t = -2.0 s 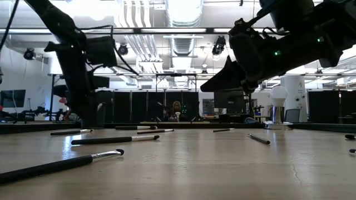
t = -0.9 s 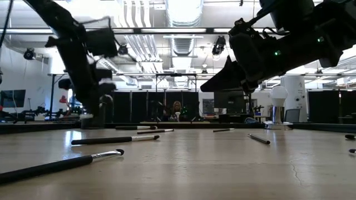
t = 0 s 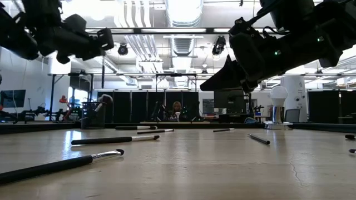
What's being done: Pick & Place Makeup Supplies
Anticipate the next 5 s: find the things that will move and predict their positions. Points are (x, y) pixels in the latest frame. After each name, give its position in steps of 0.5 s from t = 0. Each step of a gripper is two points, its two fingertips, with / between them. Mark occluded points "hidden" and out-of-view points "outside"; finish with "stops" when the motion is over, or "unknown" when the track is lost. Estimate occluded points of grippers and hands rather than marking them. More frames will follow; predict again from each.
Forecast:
small black makeup brush: (103, 71) (92, 83) (95, 96) (95, 101) (95, 106) (95, 111) stops
black eyeshadow brush with silver ferrule: (115, 140) (115, 140) (115, 140) (115, 140) (115, 140) (115, 140) (115, 140) (115, 140) (114, 140) (112, 140) (104, 117)
robot's left gripper: (105, 52)/(105, 52) (95, 62)/(95, 62) (99, 74)/(99, 74) (100, 79)/(101, 79) (103, 81)/(105, 81) (120, 88)/(120, 88) (123, 106)/(123, 106) (157, 130)/(160, 131) (150, 136)/(154, 138) (142, 138)/(143, 138) (141, 95)/(141, 95)
robot's right gripper: (200, 89)/(200, 89) (197, 82)/(197, 82) (192, 74)/(192, 74) (192, 74)/(192, 74) (193, 74)/(193, 74) (194, 73)/(194, 73) (199, 86)/(199, 86) (202, 92)/(202, 92) (205, 96)/(205, 96) (208, 98)/(208, 98) (208, 97)/(208, 97)

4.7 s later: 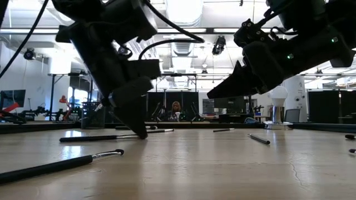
black eyeshadow brush with silver ferrule: (103, 138) (104, 102) (117, 81) (127, 80) (106, 83) (93, 94) (93, 105) (93, 112) stops
robot's left gripper: (138, 138)/(138, 138) (136, 63)/(136, 63) (133, 60)/(133, 60) (137, 66)/(137, 66) (111, 61)/(111, 61) (98, 75)/(98, 75) (97, 79)/(99, 79) (101, 80)/(101, 80) (120, 76)/(120, 76) (123, 75)/(123, 75) (123, 90)/(123, 90)
robot's right gripper: (208, 97)/(208, 97) (208, 97)/(208, 97) (206, 94)/(206, 94) (206, 94)/(206, 94) (208, 97)/(208, 97) (209, 96)/(209, 96) (208, 95)/(208, 95) (208, 95)/(208, 95) (204, 90)/(204, 90) (204, 84)/(204, 84) (204, 89)/(204, 89)

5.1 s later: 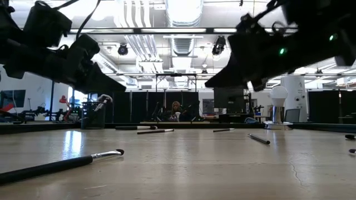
thin black makeup brush: (259, 139) (259, 139) (259, 139) (259, 139) (275, 138) (277, 136) (275, 135) (278, 136) stops
robot's left gripper: (124, 89)/(124, 89) (123, 99)/(123, 99) (122, 103)/(122, 103) (122, 103)/(122, 103) (122, 103)/(122, 103) (122, 104)/(122, 104) (120, 109)/(120, 108) stops
robot's right gripper: (205, 85)/(205, 85) (259, 78)/(259, 78) (260, 107)/(262, 107) (249, 129)/(257, 130) (246, 138)/(250, 138) (243, 133)/(243, 133) (243, 129)/(243, 129) (248, 121)/(248, 121) (251, 126)/(252, 125) (238, 127)/(242, 126) (237, 131)/(240, 130)

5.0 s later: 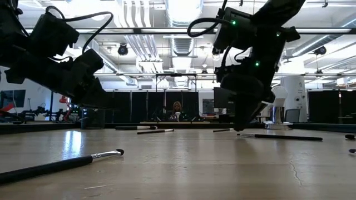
thin black makeup brush: (280, 137) (280, 137) (263, 129) (221, 99) (179, 57) (172, 39) (163, 35) (154, 31) (137, 53) (120, 71) (107, 75)
robot's left gripper: (121, 108)/(121, 107) (121, 109)/(121, 108) (125, 107)/(125, 106) (143, 59)/(143, 57) (161, 47)/(160, 42) (168, 27)/(167, 18) (174, 12)/(174, 9) (157, 19)/(157, 18) (149, 50)/(149, 50) (123, 65)/(123, 65) (109, 67)/(110, 67)
robot's right gripper: (237, 131)/(240, 131) (235, 138)/(236, 137) (232, 131)/(232, 131) (187, 80)/(187, 80) (164, 26)/(164, 26) (163, 2)/(163, 2) outside outside/(166, 3) (175, 29)/(175, 29) (187, 37)/(187, 37) (188, 38)/(188, 38)

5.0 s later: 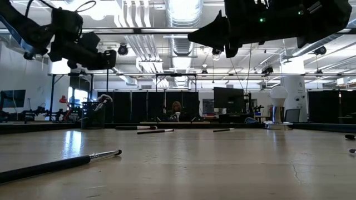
thin black makeup brush: (107, 75) (96, 91) (94, 103) (93, 110) stops
thick black makeup brush: (136, 128) (136, 128) (136, 128) (136, 128) (136, 128) (136, 128) (136, 128) (136, 128) (136, 128) (136, 128) (140, 107)
robot's left gripper: (109, 67)/(110, 67) (100, 78)/(100, 78) (100, 87)/(102, 87) (102, 86)/(104, 86) (113, 73)/(114, 73) (123, 86)/(123, 86) (146, 102)/(146, 102) (153, 116)/(157, 117) (149, 121)/(153, 122) (148, 129)/(151, 130) (157, 107)/(157, 107)
robot's right gripper: (188, 38)/(188, 38) (188, 38)/(188, 38) (188, 38)/(188, 38) (188, 37)/(188, 37) (188, 44)/(188, 44) (200, 67)/(200, 67) stops

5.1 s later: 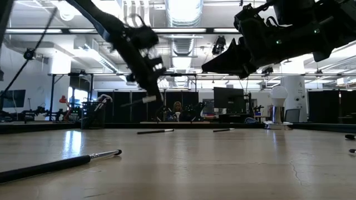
thick black makeup brush: (141, 101) (115, 70) (102, 71) (101, 82) (100, 94) (97, 105) (94, 111) stops
robot's left gripper: (157, 96)/(157, 96) (130, 59)/(130, 58) (108, 52)/(108, 52) (108, 65)/(108, 65) (110, 80)/(110, 80) (105, 87)/(108, 87) (107, 78)/(110, 77) (117, 69)/(119, 68) (118, 76)/(117, 74) (110, 79)/(110, 78) (110, 83)/(110, 83)
robot's right gripper: (202, 70)/(202, 70) (201, 69)/(201, 69) (201, 67)/(201, 67) (201, 68)/(201, 68) (201, 68)/(201, 68) (201, 68)/(201, 68) (201, 68)/(201, 68) (201, 68)/(201, 68) (194, 56)/(194, 56) (205, 66)/(205, 66) (241, 65)/(241, 65)

